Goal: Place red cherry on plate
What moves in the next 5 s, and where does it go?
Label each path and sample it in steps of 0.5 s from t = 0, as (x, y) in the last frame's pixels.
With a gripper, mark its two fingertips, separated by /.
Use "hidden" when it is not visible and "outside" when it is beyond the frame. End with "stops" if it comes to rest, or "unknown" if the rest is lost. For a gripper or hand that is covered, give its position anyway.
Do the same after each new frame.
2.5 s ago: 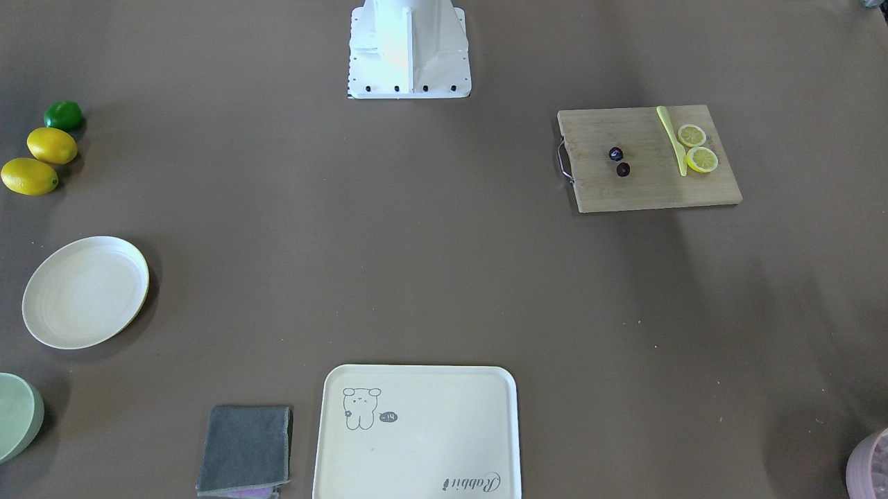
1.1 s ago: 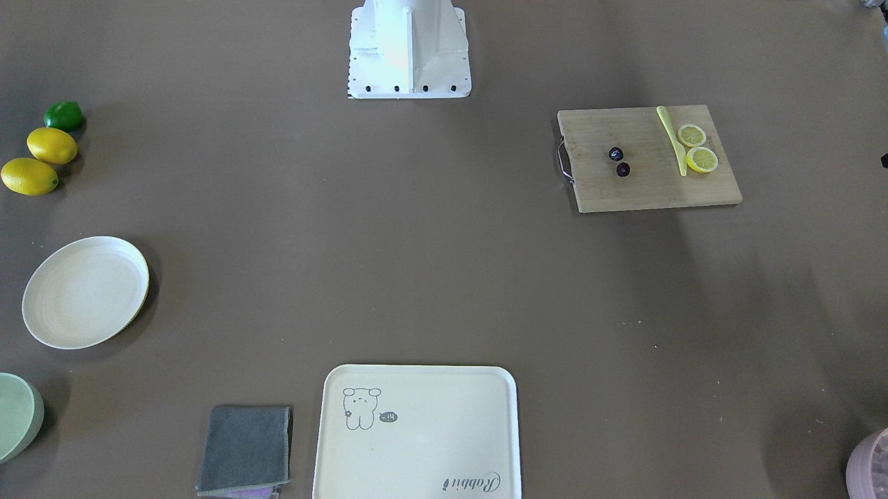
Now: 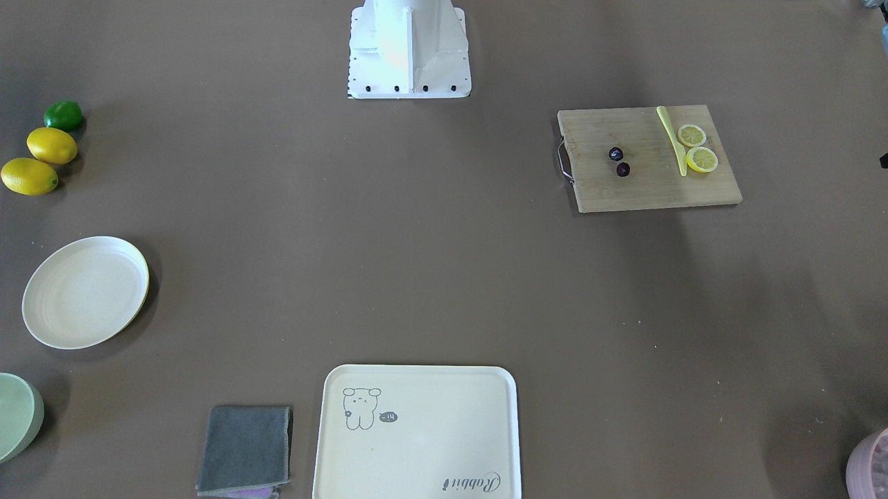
round white plate: (86, 291) (86, 291) (86, 291) (86, 291) (86, 291) (86, 291) (115, 282) (170, 263) (230, 244) (318, 216) (362, 200)
robot's left gripper: outside/(878, 165) outside/(878, 165) outside/(878, 164) outside/(879, 164) outside/(879, 164) outside/(879, 164) outside/(878, 164) outside/(860, 167) (818, 176)/(776, 170) (722, 165)/(683, 164) (663, 164)/(628, 164)
robot's right gripper: outside outside outside outside (37, 274)/(2, 281) (52, 277)/(21, 283) (43, 282)/(39, 282) (63, 285)/(60, 285) (176, 240)/(174, 240) (301, 205)/(299, 205) (347, 186)/(345, 186)

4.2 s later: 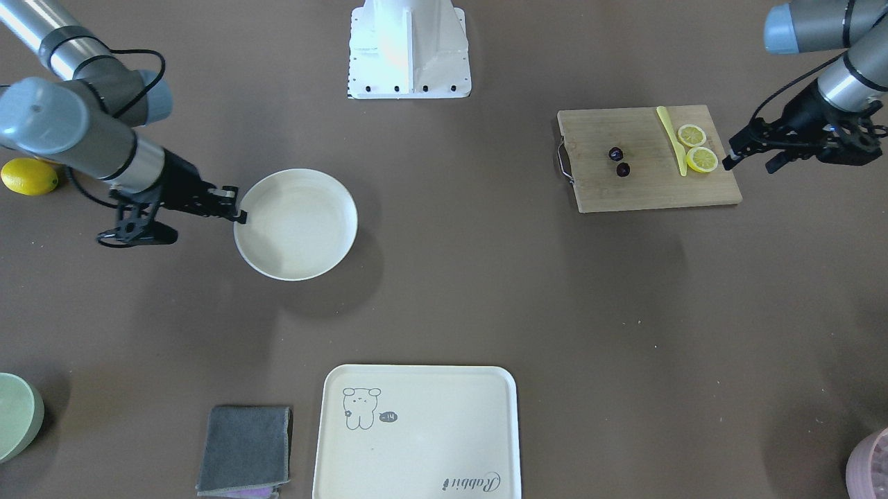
round white plate: (296, 225) (339, 208) (383, 192) (405, 183) stops
pair of dark red cherries: (619, 162) (619, 162) (619, 162) (619, 162) (619, 162) (619, 162) (602, 159) (581, 156) (501, 157) (434, 160) (426, 166)
robot's left gripper: (767, 171)/(727, 167) (689, 165)/(652, 165) (648, 162)/(615, 161) (638, 163)/(611, 162) (632, 169)/(609, 168) (625, 170)/(619, 169) (621, 165)/(616, 165) (579, 163)/(574, 163) (480, 163)/(474, 163) (430, 165)/(424, 165) (426, 164)/(417, 164)
robot's right gripper: (244, 219)/(242, 219) (328, 195)/(326, 195) (354, 182)/(352, 182) (359, 178)/(357, 178) (361, 175)/(359, 175) (367, 175)/(356, 176) (377, 168)/(339, 172) (306, 200)/(265, 201) (198, 217)/(154, 223) (126, 218)/(79, 225) (114, 217)/(66, 223)

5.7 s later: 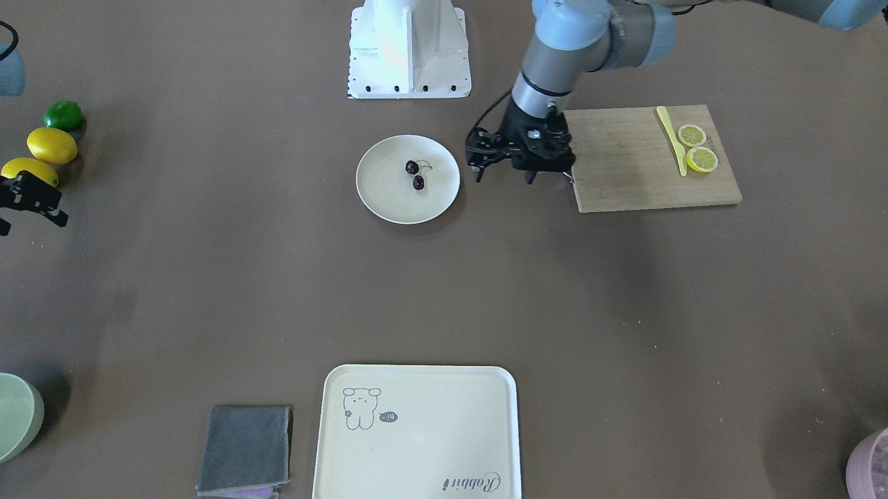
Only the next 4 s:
robot's left gripper: (525, 181)/(479, 179) (723, 201)/(671, 188) outside/(848, 166) outside/(877, 142) outside/(880, 139) outside/(884, 134) stops
robot's right gripper: (64, 222)/(11, 230) outside outside outside stops

